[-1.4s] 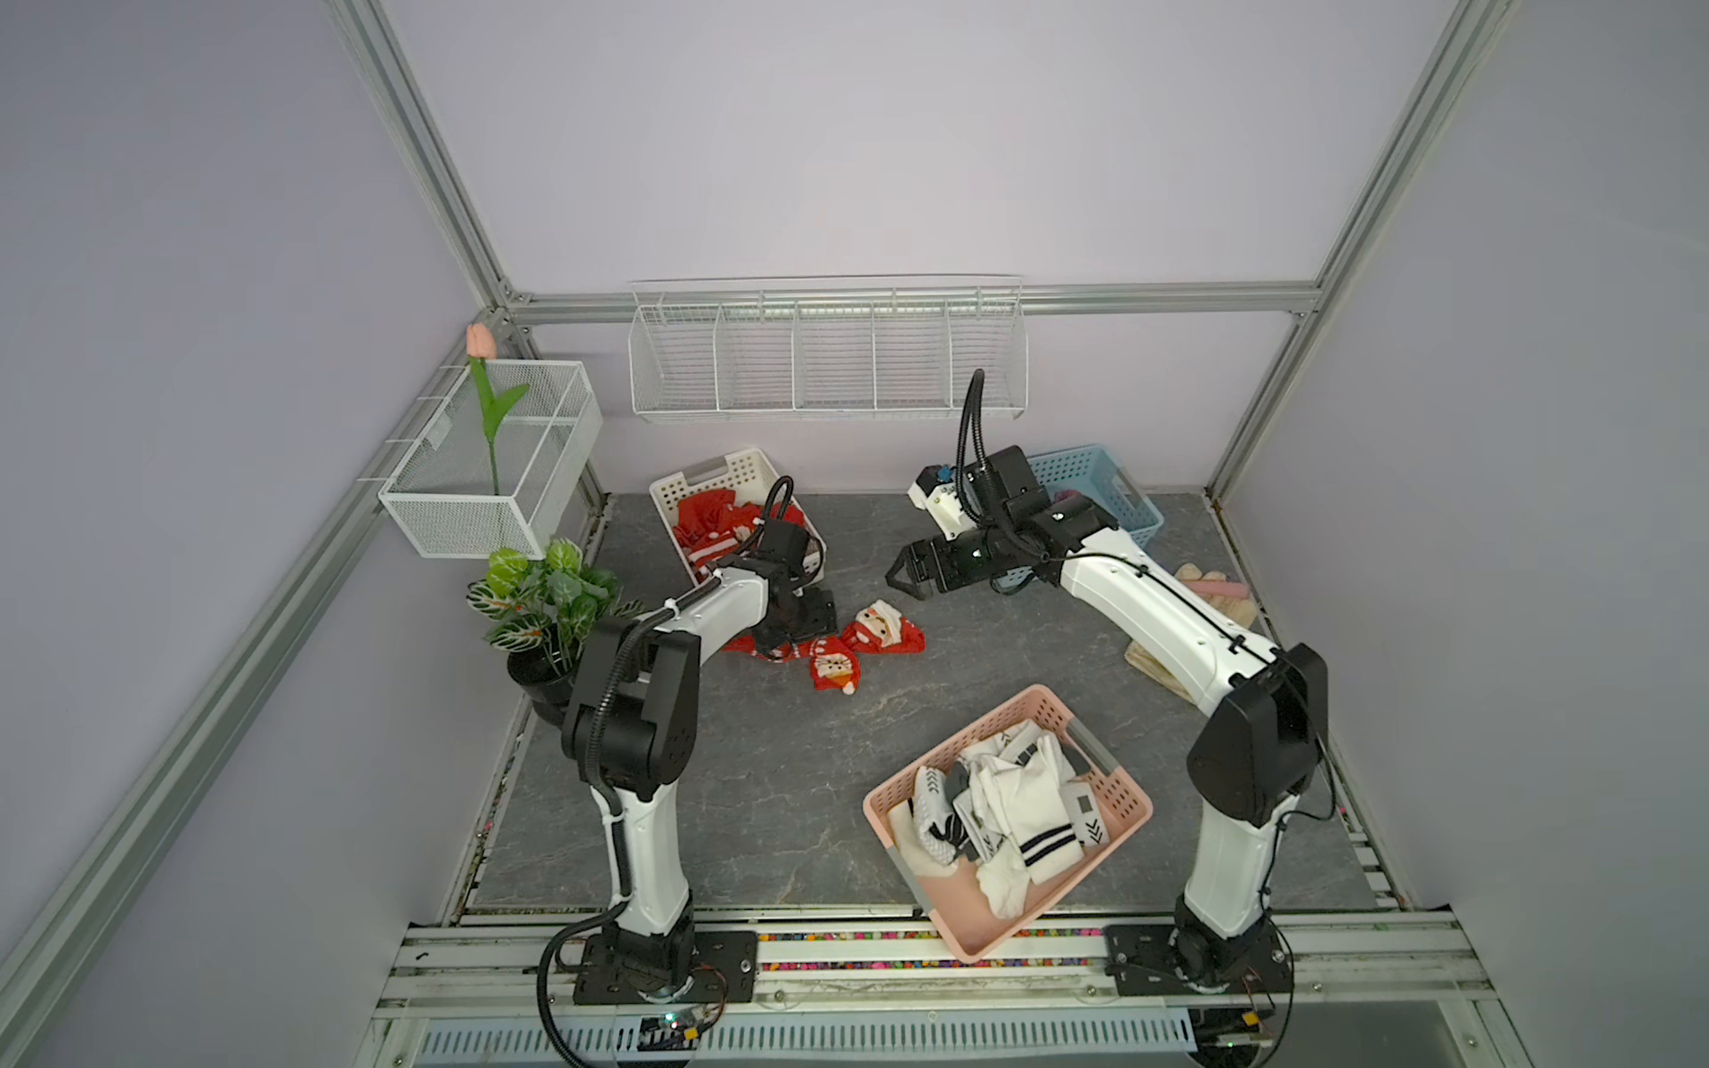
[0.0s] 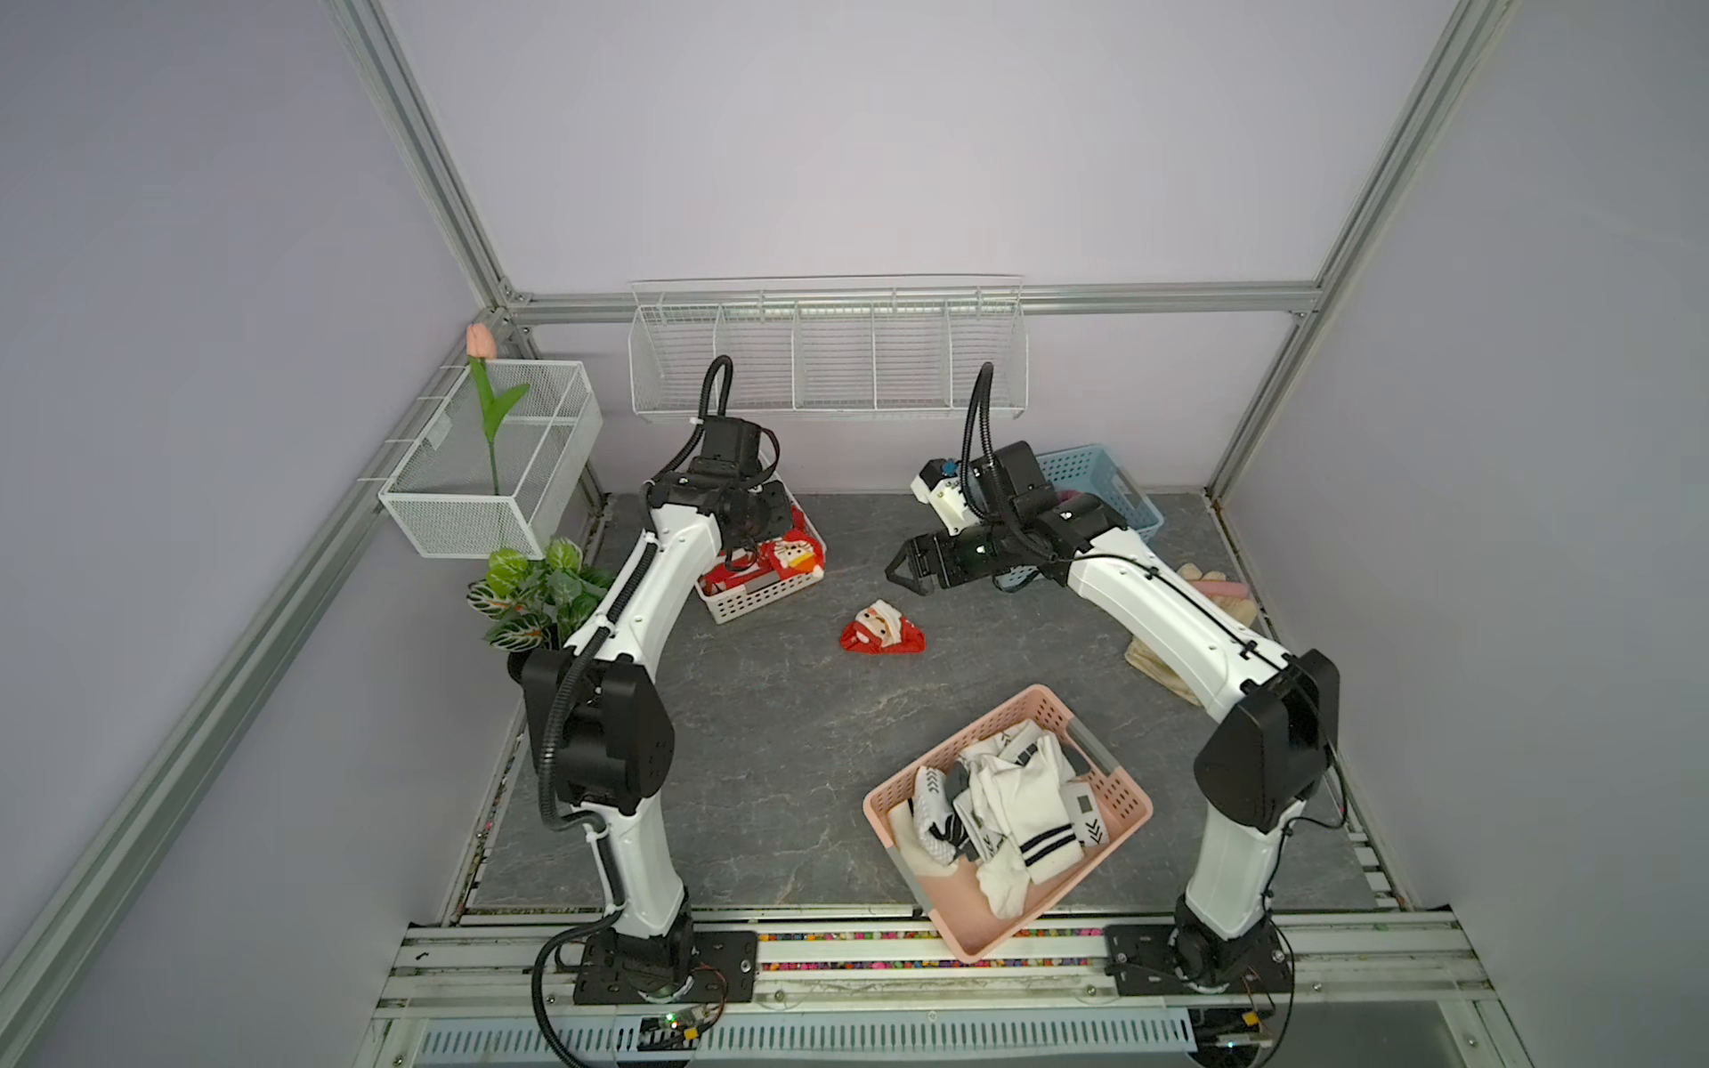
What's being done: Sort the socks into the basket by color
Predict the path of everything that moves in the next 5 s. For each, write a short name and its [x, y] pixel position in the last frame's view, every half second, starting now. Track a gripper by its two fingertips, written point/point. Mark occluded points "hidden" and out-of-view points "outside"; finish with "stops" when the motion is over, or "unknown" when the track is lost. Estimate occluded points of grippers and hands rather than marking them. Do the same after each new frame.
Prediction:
red sock with cream face: [881, 630] [881, 630] [881, 630] [881, 630] [881, 630] [881, 630] [883, 638] [884, 646] [884, 651] [835, 594] [760, 560]
robot's left gripper: [774, 521]/[774, 521] [739, 511]/[739, 511] [738, 536]/[751, 532] [716, 531]/[763, 516] [752, 516]/[802, 505] [833, 574]/[883, 572] [858, 616]/[905, 618] [877, 632]/[895, 633] [884, 636]/[884, 636] [836, 571]/[836, 571] [728, 512]/[728, 512]
robot's right gripper: [890, 572]/[933, 558] [891, 568]/[934, 555] [892, 570]/[935, 557] [892, 569]/[935, 557] [907, 588]/[952, 576] [938, 618]/[985, 608] [950, 620]/[998, 612] [951, 621]/[998, 612] [951, 627]/[998, 619] [946, 622]/[993, 614] [939, 610]/[985, 602]

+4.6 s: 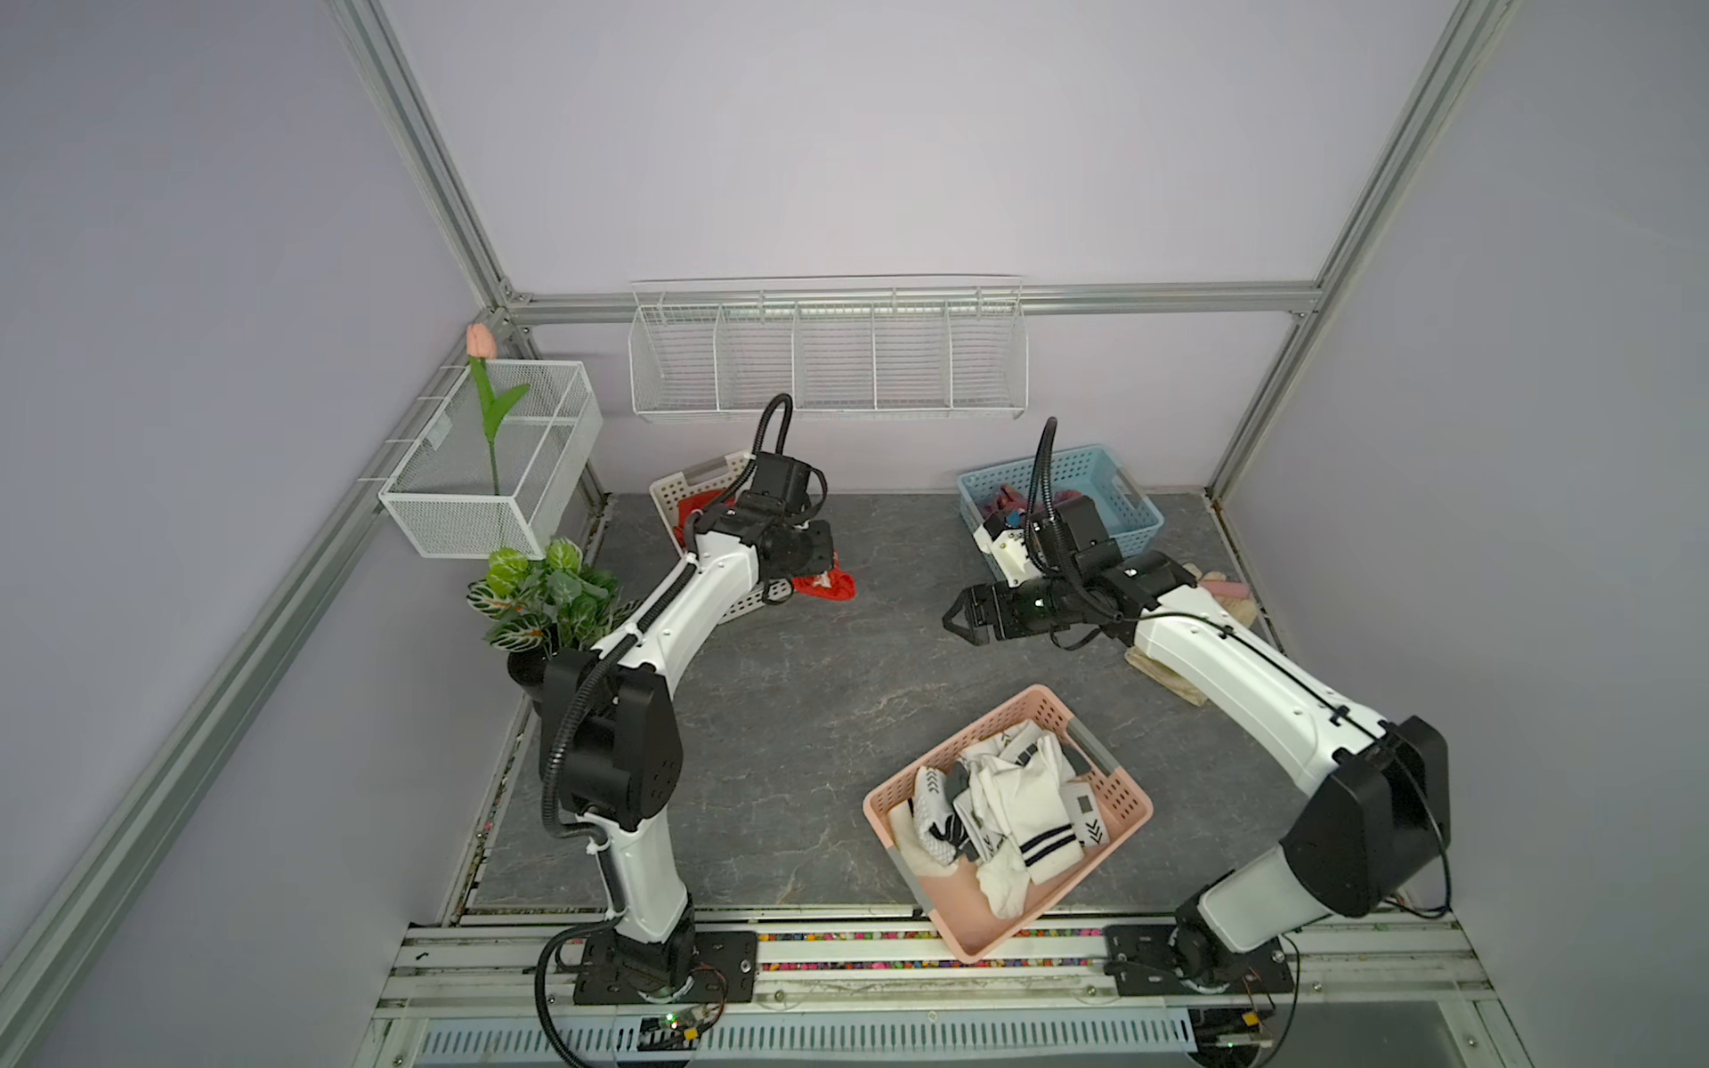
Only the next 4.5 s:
red sock with cream face: [823, 579] [745, 555] [744, 551] stops
robot's left gripper: [816, 555]/[816, 555] [729, 516]/[729, 516] [735, 527]/[735, 527] [709, 534]/[751, 524] [678, 518]/[742, 503] [677, 617]/[744, 599] [639, 657]/[709, 635] [626, 656]/[691, 635] [633, 640]/[698, 622] [634, 641]/[699, 624]
robot's right gripper: [946, 620]/[992, 612] [937, 607]/[983, 599] [932, 603]/[977, 595] [931, 596]/[977, 589] [974, 598]/[1026, 592] [1114, 659]/[1176, 664] [1133, 644]/[1191, 653] [1123, 637]/[1180, 641] stops

